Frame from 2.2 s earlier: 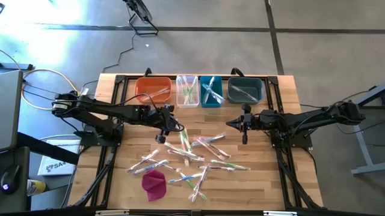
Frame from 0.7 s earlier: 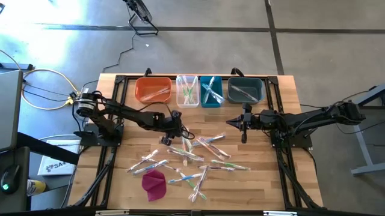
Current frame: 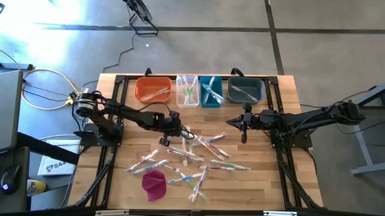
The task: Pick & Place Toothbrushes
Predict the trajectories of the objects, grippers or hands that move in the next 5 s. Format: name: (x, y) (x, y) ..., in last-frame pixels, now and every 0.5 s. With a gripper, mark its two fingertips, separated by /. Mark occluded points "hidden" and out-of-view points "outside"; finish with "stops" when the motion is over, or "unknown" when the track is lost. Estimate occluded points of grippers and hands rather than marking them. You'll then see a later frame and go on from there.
wrapped green toothbrush: (188, 139) (189, 136) (189, 134) (188, 122) (187, 102) (188, 83) (190, 79) (191, 83) (191, 85) (192, 89) (192, 90)
robot's left gripper: (178, 130)/(177, 130) (177, 130)/(177, 130) (177, 131)/(177, 131) (175, 124)/(175, 124) (177, 106)/(177, 106) (182, 88)/(182, 88) (185, 88)/(185, 88) (187, 91)/(187, 91) stops

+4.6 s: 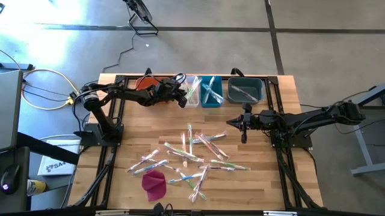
robot's left gripper: (185, 91)/(187, 93) (185, 91)/(187, 92) (185, 92)/(187, 94) (185, 92)/(187, 94) (187, 93)/(189, 95) (188, 93)/(190, 96) (187, 94)/(189, 96) (186, 95)/(188, 98) (187, 98)/(188, 100) (188, 101)/(189, 104) (194, 102)/(194, 104)

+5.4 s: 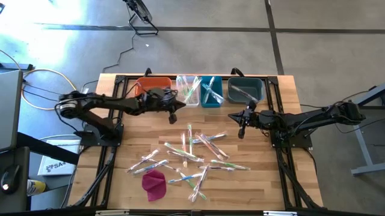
robot's left gripper: (186, 105)/(186, 105) (174, 106)/(174, 106) (167, 107)/(167, 108) (166, 109)/(166, 109) (165, 111)/(165, 111) (165, 111)/(165, 111) (165, 111)/(165, 111) (165, 110)/(165, 110) (163, 101)/(163, 101) stops
robot's right gripper: (228, 115)/(228, 115) (228, 116)/(228, 116) (228, 117)/(228, 117) (227, 114)/(227, 114) (220, 119)/(220, 119) (217, 129)/(217, 129) (218, 134)/(218, 134) (218, 136)/(218, 136) (218, 129)/(218, 129) (216, 126)/(216, 125) (210, 128)/(210, 128)

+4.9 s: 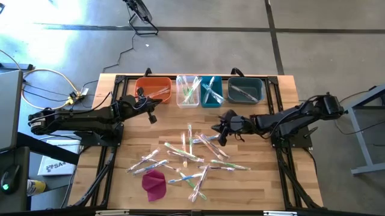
robot's right gripper: (211, 128)/(211, 128) (216, 130)/(216, 130) (219, 135)/(219, 135) (219, 135)/(219, 135) (220, 137)/(222, 134) (226, 134)/(228, 130) (220, 135)/(221, 131) (219, 138)/(220, 134) (219, 139)/(220, 135) stops

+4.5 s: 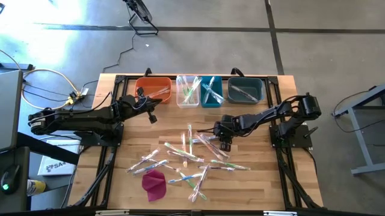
wrapped blue toothbrush: (208, 139) (208, 137) (208, 134) (208, 132) (208, 128) (209, 120) (214, 104) (214, 92) (211, 87) (209, 87) (208, 91)
robot's right gripper: (219, 138)/(220, 136) (220, 138)/(220, 137) (220, 138)/(220, 138) (220, 135)/(220, 135) (220, 134)/(220, 134) (219, 129)/(219, 128) (224, 111)/(224, 110) (221, 101)/(221, 101) (214, 99)/(215, 98) (212, 97)/(212, 97) (210, 102)/(211, 102)

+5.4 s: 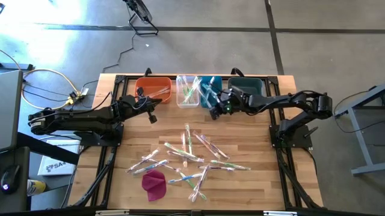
wrapped blue toothbrush: (206, 97) (207, 98) (208, 98) (209, 98) (212, 95) (214, 90) (213, 88) (210, 91) stops
robot's right gripper: (210, 109)/(211, 108) (213, 110)/(214, 110) (212, 107)/(212, 106) (216, 110)/(216, 110) (218, 107)/(219, 107) (219, 100)/(219, 100) (217, 97)/(217, 97) (217, 100)/(218, 100) (214, 99)/(218, 99) (212, 100)/(213, 100) (213, 115)/(213, 115)

